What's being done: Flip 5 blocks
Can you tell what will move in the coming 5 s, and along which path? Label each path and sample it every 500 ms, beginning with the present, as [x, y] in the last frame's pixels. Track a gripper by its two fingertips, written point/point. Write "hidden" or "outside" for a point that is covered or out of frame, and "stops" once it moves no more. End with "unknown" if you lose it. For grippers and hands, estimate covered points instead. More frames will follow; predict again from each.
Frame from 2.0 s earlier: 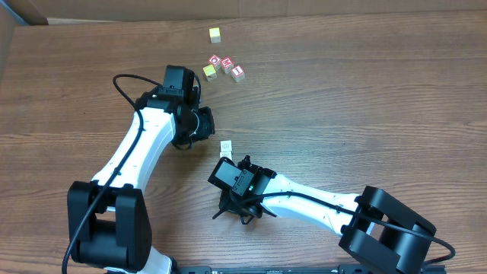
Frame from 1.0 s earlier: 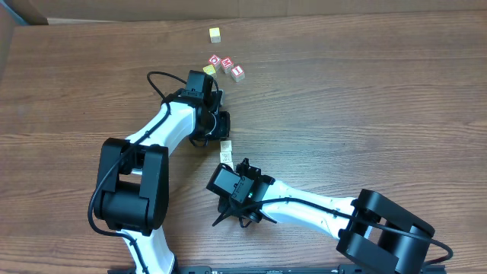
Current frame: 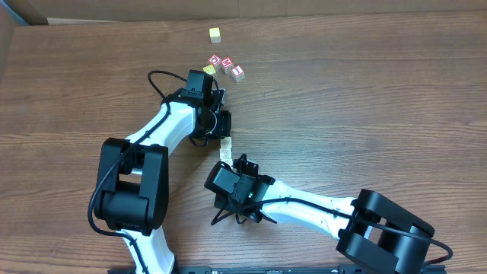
robot's left gripper: [227, 132]/[227, 132] [212, 109]/[212, 109] [163, 123]/[173, 120] [146, 129]/[186, 116] stops
robot's right gripper: [229, 199]/[229, 199] [240, 189]/[241, 190] [297, 133]/[323, 138] [321, 121]/[356, 130] [321, 121]/[356, 129] [321, 121]/[357, 129] [344, 98]/[384, 106] [405, 135]/[450, 136] [403, 175]/[441, 174] [421, 163]/[468, 149] [364, 151]/[407, 142]

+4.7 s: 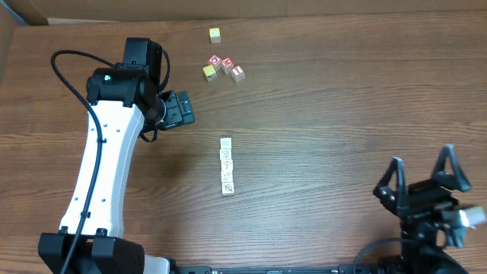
robot's left gripper: [146, 129]/[186, 117] [146, 130]/[186, 117] [146, 130]/[186, 117] [146, 130]/[186, 117] [143, 129]/[184, 116] [89, 166]/[141, 148] [106, 210]/[149, 190] [93, 165]/[130, 158] [94, 159]/[134, 169] [128, 158]/[158, 149] [131, 165]/[169, 157]
robot's right gripper: [396, 157]/[444, 146] [351, 158]/[390, 150] stops

